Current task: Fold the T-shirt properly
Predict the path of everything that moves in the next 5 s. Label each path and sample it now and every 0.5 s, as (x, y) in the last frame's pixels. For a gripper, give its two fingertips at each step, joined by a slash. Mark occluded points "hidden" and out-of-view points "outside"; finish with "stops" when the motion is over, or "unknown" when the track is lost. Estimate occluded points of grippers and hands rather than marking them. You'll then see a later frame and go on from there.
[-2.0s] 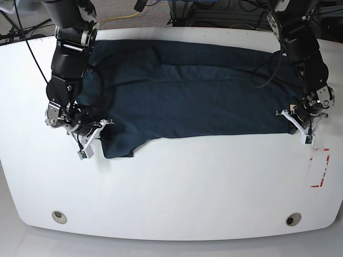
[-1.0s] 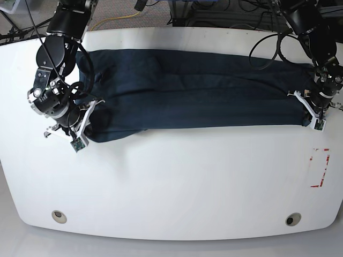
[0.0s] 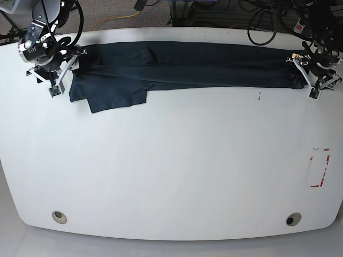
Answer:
dark blue T-shirt: (177, 68) (177, 66) (177, 66) (177, 66) (177, 66) (179, 67) (182, 69) (183, 71) stops
robot's left gripper: (315, 93)/(295, 86) (319, 110)/(298, 102) (303, 98)/(282, 90) (304, 88)/(284, 80) (303, 84)/(283, 77) (303, 85)/(283, 77) (304, 84)/(285, 77) (306, 83)/(287, 75) (305, 101)/(285, 94) (292, 126)/(268, 118) (277, 128)/(256, 122)
robot's right gripper: (74, 74)/(57, 78) (73, 97)/(55, 100) (94, 110)/(78, 113) (106, 105)/(91, 108) (94, 102)/(77, 105) (107, 104)/(94, 106) (79, 101)/(78, 102) (72, 70)/(71, 71) (72, 70)/(50, 72) (94, 64)/(73, 69) (89, 64)/(69, 67)

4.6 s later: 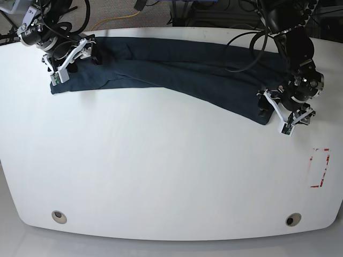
dark blue T-shirt: (181, 71) (182, 74) (183, 77) (185, 79) (180, 76) (175, 71) (175, 71) (174, 75) (175, 95) stops
robot's left gripper: (287, 128)/(263, 121) (276, 130)/(255, 125) (263, 134)/(262, 134) (278, 138)/(278, 137) (290, 104)/(289, 104) (304, 90)/(293, 85) (318, 95)/(299, 88) (298, 82)/(280, 77) (296, 97)/(278, 93) (315, 102)/(292, 101) (303, 101)/(283, 102)
robot's right gripper: (97, 65)/(76, 70) (90, 65)/(70, 67) (91, 68)/(71, 71) (94, 72)/(74, 75) (95, 75)/(75, 78) (98, 75)/(77, 79) (99, 81)/(78, 85) (108, 79)/(89, 82) (105, 101)/(85, 103) stops

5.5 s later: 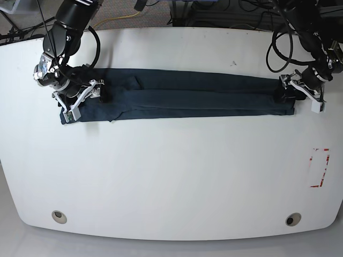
dark blue T-shirt: (173, 95) (173, 95) (174, 96) (161, 95) (152, 95) (153, 95) (154, 94) (154, 94) (154, 94) (156, 96) (160, 103)
robot's left gripper: (298, 102)/(279, 104) (293, 109)/(279, 112) (283, 112)/(279, 112) (233, 122)/(228, 118) (190, 119)/(185, 115) (207, 134)/(189, 118) (254, 116)/(237, 104) (246, 109)/(231, 100) (250, 107)/(235, 97) (242, 106)/(227, 96) (227, 105)/(211, 96)
robot's right gripper: (102, 100)/(83, 102) (102, 100)/(83, 102) (102, 99)/(82, 102) (102, 99)/(82, 102) (102, 99)/(82, 102) (104, 101)/(84, 103) (76, 112)/(57, 108) (75, 107)/(59, 100) (99, 105)/(87, 102) (84, 110)/(82, 109) (129, 121)/(126, 122)

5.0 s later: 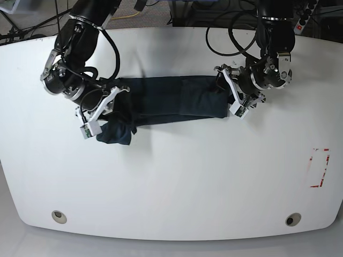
dark blue T-shirt: (160, 103) (171, 101) (177, 100) (180, 99) (182, 99) (183, 99) (184, 98) (186, 99) stops
robot's left gripper: (227, 105)/(211, 96) (222, 106)/(207, 97) (223, 106)/(207, 97) (240, 117)/(223, 111) (291, 110)/(275, 105) (293, 110)/(276, 104) (293, 109)/(276, 104) (292, 110)/(275, 105) (286, 110)/(270, 104) (283, 109)/(266, 103) (283, 109)/(266, 103)
robot's right gripper: (129, 121)/(126, 122) (176, 115)/(174, 117) (193, 111)/(183, 117) (202, 117)/(185, 126) (224, 125)/(207, 135) (200, 111)/(183, 124) (242, 115)/(226, 127) (224, 119)/(204, 130) (201, 115)/(181, 128) (180, 104)/(164, 111) (182, 95)/(167, 101)

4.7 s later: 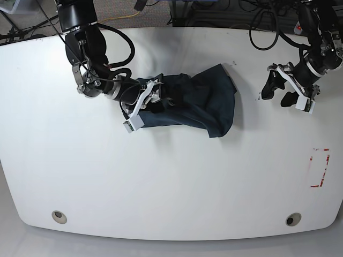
dark blue T-shirt: (188, 101) (188, 101) (190, 101) (193, 101) (195, 101) (195, 101) (193, 100) (199, 103) (203, 104) (216, 100) (227, 99)
robot's left gripper: (283, 109)/(266, 103) (283, 109)/(266, 103) (285, 106)/(268, 100) (286, 114)/(268, 106) (276, 124)/(258, 114) (220, 119)/(204, 105) (229, 103)/(214, 90) (253, 127)/(239, 114) (251, 121)/(235, 108) (237, 119)/(220, 108) (236, 119)/(215, 110)
robot's right gripper: (179, 104)/(163, 110) (184, 99)/(182, 100) (221, 97)/(219, 98) (239, 90)/(221, 101) (218, 93)/(202, 106) (159, 139)/(152, 141) (155, 124)/(149, 127) (158, 114)/(152, 119) (163, 102)/(157, 106) (198, 77)/(193, 83) (188, 94)/(182, 99)

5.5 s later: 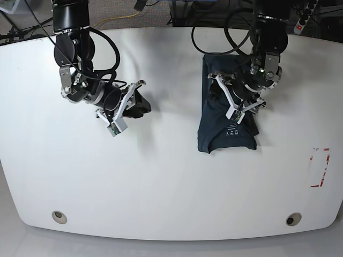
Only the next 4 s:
dark blue T-shirt: (228, 104) (302, 102) (326, 102) stops
robot's left gripper: (237, 111)/(217, 102) (314, 113)/(296, 104) (339, 121)/(322, 111) (302, 133)/(279, 127) (279, 89)/(255, 88) (266, 27)/(247, 26) outside outside (246, 2)/(231, 2)
robot's right gripper: (148, 112)/(142, 116) (149, 114)/(142, 118) (147, 114)/(140, 118) (119, 130)/(111, 134) (102, 96)/(94, 98) (99, 40)/(92, 42) outside (134, 1)/(128, 1) (129, 13)/(124, 13)

